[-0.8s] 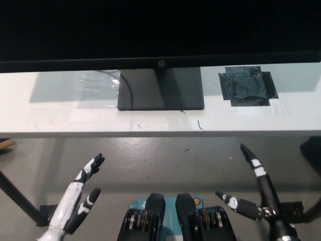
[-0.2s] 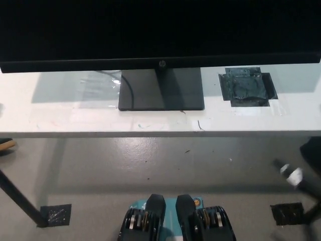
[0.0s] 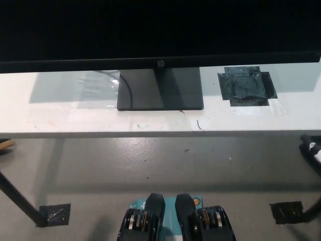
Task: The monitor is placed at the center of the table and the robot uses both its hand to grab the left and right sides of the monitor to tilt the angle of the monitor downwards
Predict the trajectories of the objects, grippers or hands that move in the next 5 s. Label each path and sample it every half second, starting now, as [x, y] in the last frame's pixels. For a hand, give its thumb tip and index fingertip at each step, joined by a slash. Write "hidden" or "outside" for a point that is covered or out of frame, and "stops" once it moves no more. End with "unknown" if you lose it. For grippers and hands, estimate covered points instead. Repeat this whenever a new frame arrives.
left robot hand: outside outside outside outside outside outside outside [7, 27]/[0, 5] [15, 36]/[0, 11] [23, 51]/[0, 21] [21, 56]/[0, 25]
right robot hand: [302, 137]/[320, 103] outside [309, 51]/[320, 23] [299, 43]/[320, 16] [292, 37]/[320, 10] [292, 36]/[320, 9] [295, 38]/[320, 11] [298, 41]/[320, 13] [296, 44]/[320, 15] [290, 47]/[320, 17] [286, 46]/[319, 18]

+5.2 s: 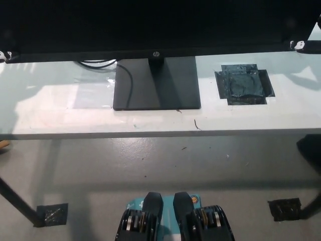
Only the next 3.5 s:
left robot hand: [18, 55]/[0, 25] [17, 52]/[0, 23] [19, 50]/[0, 21] [16, 58]/[0, 25] [2, 75]/[0, 38] outside outside [111, 193]/[120, 158]
right robot hand: [284, 45]/[318, 18] [284, 43]/[316, 17] [285, 42]/[318, 16] [286, 56]/[319, 18] [300, 66]/[320, 24] outside [293, 179]/[301, 140] [232, 198]/[252, 150]

